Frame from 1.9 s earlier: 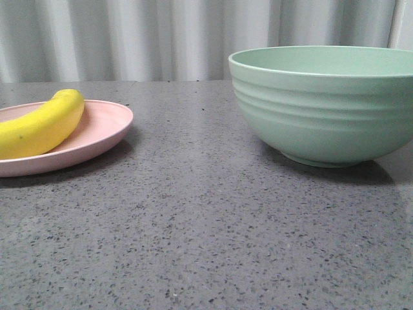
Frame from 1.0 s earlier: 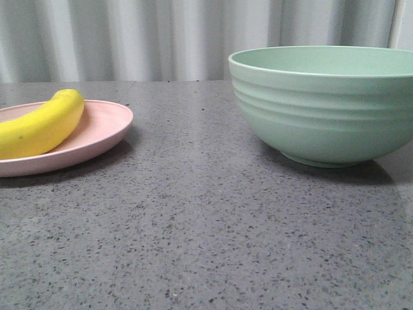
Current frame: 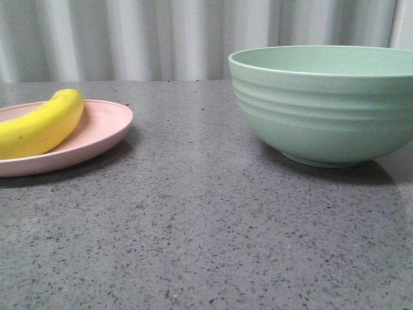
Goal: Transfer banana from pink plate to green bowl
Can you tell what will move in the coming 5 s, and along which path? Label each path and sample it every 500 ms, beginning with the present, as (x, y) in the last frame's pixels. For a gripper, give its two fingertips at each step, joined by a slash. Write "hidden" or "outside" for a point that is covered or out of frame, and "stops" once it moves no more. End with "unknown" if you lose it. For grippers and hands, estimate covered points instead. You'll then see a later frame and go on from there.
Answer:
yellow banana: (35, 129) (35, 129) (35, 129) (35, 129) (35, 129) (35, 129) (35, 129) (35, 129) (33, 127) (34, 107) (45, 61)
left black gripper: outside outside outside outside outside outside outside (37, 126)/(4, 109) (35, 150)/(9, 131) (43, 130)/(22, 116) (63, 81)/(41, 69)

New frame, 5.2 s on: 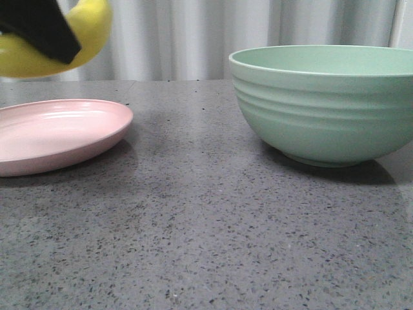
yellow banana: (49, 43) (69, 35) (89, 27) (99, 39) (169, 45) (255, 39) (273, 54) (290, 70) (298, 81) stops
left black gripper: (72, 61)/(49, 50) (96, 49)/(72, 40) (119, 37)/(96, 30) (118, 36)/(84, 25) (118, 30)/(68, 15) outside outside outside outside outside outside
right black gripper: outside outside (183, 13)/(173, 0) (176, 22)/(165, 3) (183, 21)/(169, 3) outside outside (343, 5)/(339, 0) outside outside outside

